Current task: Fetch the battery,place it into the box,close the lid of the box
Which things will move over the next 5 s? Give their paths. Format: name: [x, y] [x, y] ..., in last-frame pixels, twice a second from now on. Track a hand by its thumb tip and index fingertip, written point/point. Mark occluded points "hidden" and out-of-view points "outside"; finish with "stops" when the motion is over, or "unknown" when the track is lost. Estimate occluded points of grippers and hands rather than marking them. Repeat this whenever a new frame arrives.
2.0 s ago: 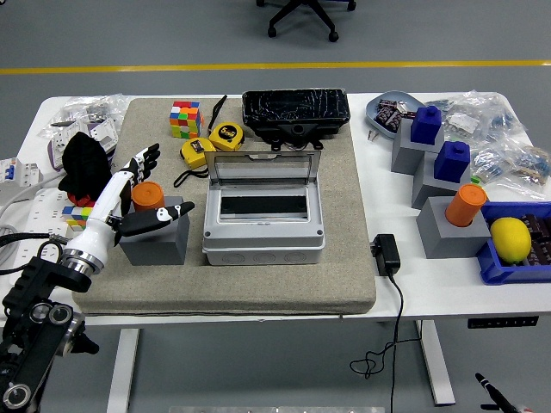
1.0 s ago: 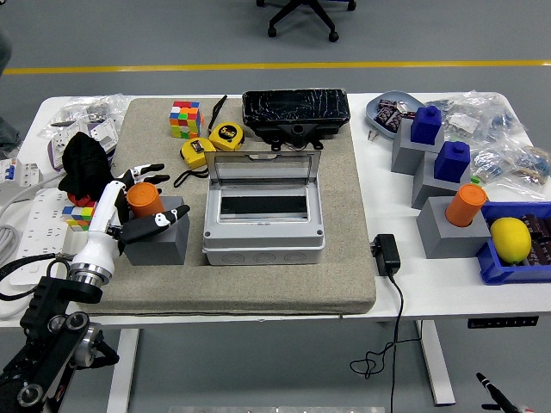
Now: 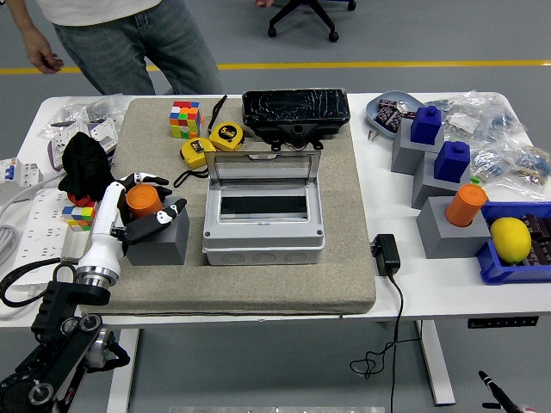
orange cylindrical battery: [146, 205] [143, 209] [139, 211] [147, 186] [199, 177] [256, 198] [282, 211] [275, 203] [272, 206] [269, 212] hidden
gray block with round socket: [155, 231] [153, 235] [148, 240] stops
left robot hand: [185, 201]/[168, 182] [185, 202]/[164, 201] [186, 195]/[159, 197] [200, 177]/[169, 176] [253, 186]/[221, 170] [309, 217]/[279, 185] [335, 231]/[303, 191] [327, 221]/[298, 184] [327, 221]/[298, 184] [338, 217]/[317, 179] [358, 198]/[343, 151]
human hand on the left: [62, 64]/[56, 71] [113, 36]/[107, 41] [171, 23]/[169, 30] [180, 45]/[182, 51] [178, 54]/[180, 60] stops
human hand on the right: [256, 1]/[259, 5] [231, 58]/[232, 69] [240, 134]/[242, 155] [244, 151]/[246, 174] stops

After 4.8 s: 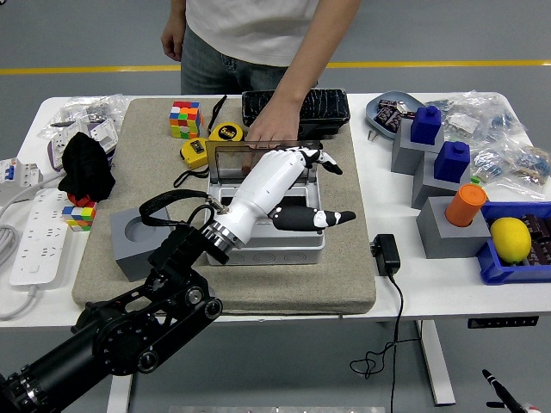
transparent box lid: [263, 162] [263, 162] [263, 162] [263, 164] [263, 187] [263, 201] stops
left robot hand: [355, 215]/[341, 173] [363, 173]/[345, 119] [335, 165]/[307, 124] [313, 160]/[276, 143] [312, 179]/[274, 171] [313, 176]/[275, 172] [293, 139]/[269, 130] [195, 106]/[198, 87] [117, 128]/[133, 122] [126, 150]/[142, 145] [123, 147]/[139, 146]
right robot hand: [487, 404]/[484, 370] [485, 404]/[482, 371] [486, 405]/[483, 372] [487, 406]/[484, 373] [488, 405]/[484, 371] [487, 404]/[484, 371] [485, 405]/[483, 372] [485, 406]/[483, 373] [487, 410]/[487, 377] [485, 411]/[484, 406] outside
human hand on the left: [177, 56]/[179, 61] [177, 56]/[179, 61] [177, 56]/[179, 61] [177, 56]/[179, 61] [177, 56]/[179, 61] [175, 55]/[177, 60] [160, 40]/[160, 46] outside outside outside outside
human hand on the right: [244, 150]/[245, 172] [244, 150]/[245, 172] [244, 150]/[245, 172] [244, 150]/[245, 172] [243, 148]/[245, 172] [243, 148]/[245, 171] [243, 150]/[245, 172] [211, 127]/[234, 128] outside outside outside

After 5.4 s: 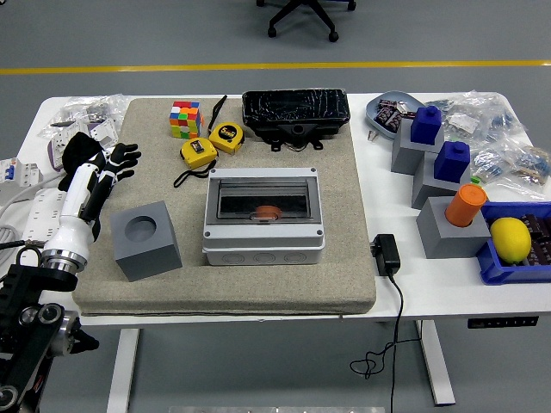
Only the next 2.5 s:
left robot hand: [121, 145]/[137, 146] [126, 144]/[139, 145] [131, 139]/[134, 130] [131, 133]/[123, 120] [126, 128]/[120, 117] [124, 127]/[120, 115]
right robot hand: outside outside [487, 411]/[487, 395] [489, 411]/[490, 387] stops

